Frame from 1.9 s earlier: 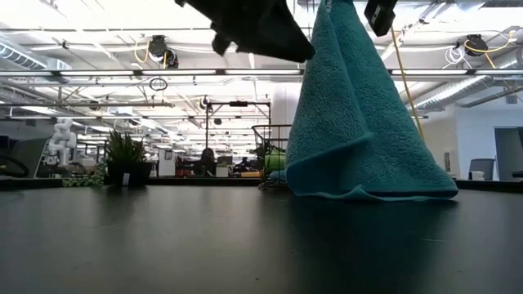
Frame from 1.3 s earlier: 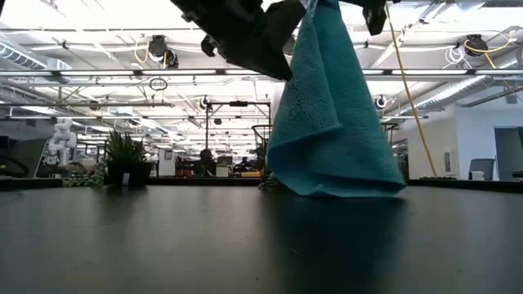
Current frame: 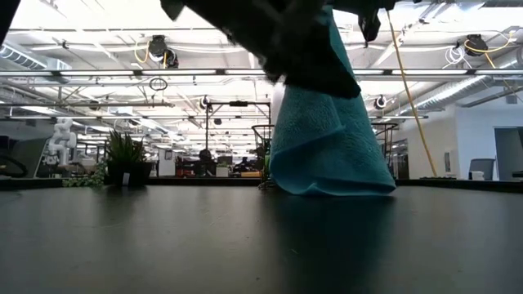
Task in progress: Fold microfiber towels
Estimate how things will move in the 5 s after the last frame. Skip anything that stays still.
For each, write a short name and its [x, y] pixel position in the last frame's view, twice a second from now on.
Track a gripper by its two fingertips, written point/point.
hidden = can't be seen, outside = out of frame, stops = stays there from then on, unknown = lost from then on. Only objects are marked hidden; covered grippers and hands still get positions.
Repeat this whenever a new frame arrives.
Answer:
teal microfiber towel: [327, 120] [331, 125] [314, 119] [315, 116] [325, 112] [324, 93] [324, 90] [333, 100] [344, 112] [348, 117] [339, 110]
left gripper: [354, 97]/[360, 90] [325, 101]/[330, 95] [319, 111]/[324, 105] [293, 127]/[301, 123] [307, 104]/[318, 94] [310, 98]/[314, 86] [296, 85]/[302, 72] [289, 55]/[291, 45] [283, 21]/[282, 17] [286, 15]/[284, 12] [302, 49]/[304, 41]
right gripper: [311, 7]/[314, 2] [311, 15]/[314, 10] [290, 20]/[293, 14] [299, 5]/[302, 2] outside outside outside outside outside outside outside

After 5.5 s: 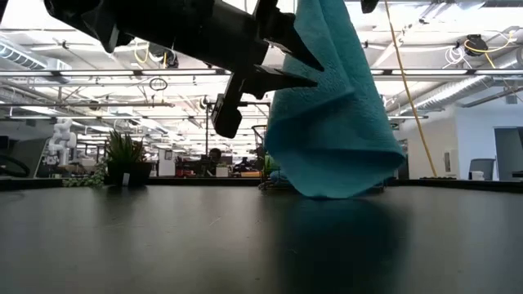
teal microfiber towel: [330, 103] [327, 96] [325, 94] [324, 94] [318, 93] [316, 94] [326, 104] [331, 112] [333, 119] [333, 127] [319, 133]
left gripper: [318, 84]/[324, 70] [308, 90]/[315, 78] [323, 97]/[335, 75] [315, 109]/[334, 82] [314, 88]/[327, 60] [320, 51]/[324, 20] [326, 32]/[320, 3] [326, 48]/[331, 26] [325, 73]/[346, 60] [325, 38]/[332, 33] [317, 69]/[324, 60]
right gripper: outside outside outside outside outside outside outside outside outside [311, 10]/[314, 5] [284, 22]/[286, 16]

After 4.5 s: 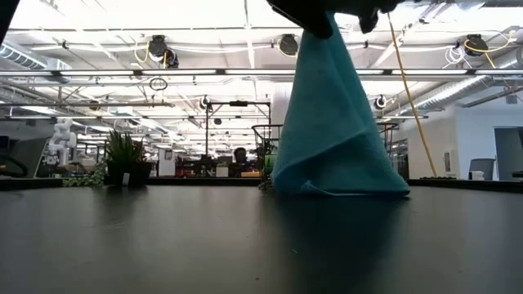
teal microfiber towel: [333, 127] [319, 133] [313, 137] [311, 138] [309, 136] [312, 124] [322, 103] [336, 80] [349, 61] [356, 55] [359, 57]
left gripper: [325, 38]/[332, 33] [317, 69]/[324, 60] [293, 88]/[306, 76] [284, 93]/[296, 82] [275, 99]/[286, 89] [264, 109]/[276, 98] [295, 81]/[304, 73] [332, 52]/[340, 45] [353, 39]/[364, 30] [357, 39]/[372, 28] [350, 48]/[369, 36]
right gripper: [311, 10]/[314, 5] [284, 22]/[286, 16] [279, 24]/[282, 19] [279, 26]/[282, 21] [281, 25]/[283, 20] [286, 12]/[289, 7] outside outside outside outside outside

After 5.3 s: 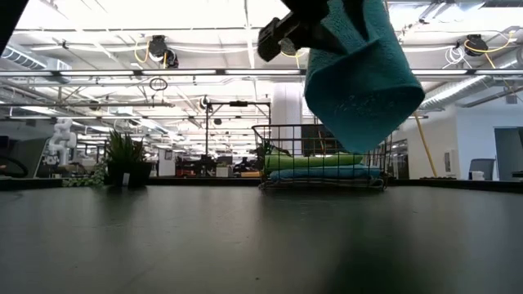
teal microfiber towel: [361, 59] [353, 57] [349, 56] [346, 47] [351, 54] [332, 57] [317, 74] [303, 91] [292, 98] [284, 99] [280, 113]
left gripper: [346, 53]/[368, 40] [369, 60]/[393, 44] [347, 36]/[363, 23] [320, 23]/[337, 14] [327, 13]/[333, 7] outside outside [218, 17]/[222, 14] [218, 18]/[222, 16] [218, 20]/[222, 18] [218, 37]/[222, 35]
right gripper: outside outside outside outside outside outside outside [366, 2]/[369, 0] [362, 10]/[366, 8] [356, 23]/[360, 21] [359, 40]/[362, 36]

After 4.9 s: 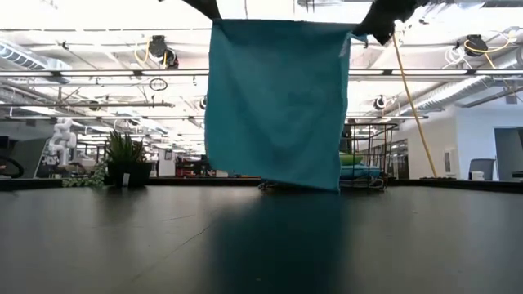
teal microfiber towel: [277, 100] [294, 118] [296, 112] [284, 90] [289, 90] [296, 109] [300, 116] [306, 127] [313, 137] [326, 149] [335, 173]
left gripper: [217, 22]/[221, 20] [207, 52]/[212, 48] [199, 63]/[203, 57] outside outside [224, 27]/[229, 25] [223, 44]/[228, 41] [209, 69]/[215, 64] [195, 94]/[202, 87] [185, 112]/[194, 104] [192, 116]/[203, 105]
right gripper: [351, 34]/[355, 31] [388, 49]/[392, 45] [397, 38]/[401, 35] [371, 13]/[374, 9] [364, 19]/[367, 16] [367, 30]/[372, 28] [371, 39]/[376, 39] [394, 45]/[400, 46] [417, 52]/[425, 53] [451, 71]/[460, 73] [474, 100]/[485, 101]

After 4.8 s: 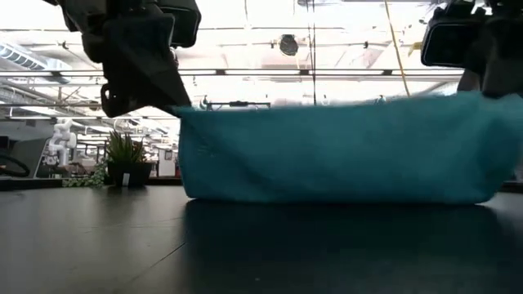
teal microfiber towel: [339, 159] [329, 193] [327, 203] [327, 208] [327, 212] [325, 207] stops
left gripper: [181, 118]/[192, 108] [207, 113]/[219, 100] [210, 139]/[222, 129] [206, 174]/[219, 167] [203, 208]/[216, 205] [242, 198]/[252, 189] [204, 102]/[210, 97] [190, 24]/[199, 16] [173, 81]/[182, 77] [207, 118]/[217, 115] [229, 134]/[241, 129]
right gripper: [480, 95]/[490, 96] [465, 108]/[477, 108] [472, 137]/[484, 137] [484, 171]/[496, 170] [497, 204]/[508, 203] [435, 188]/[443, 191] [435, 81]/[441, 84] [466, 39]/[476, 42] [484, 82]/[494, 84] [455, 148]/[468, 149] [444, 181]/[455, 183]

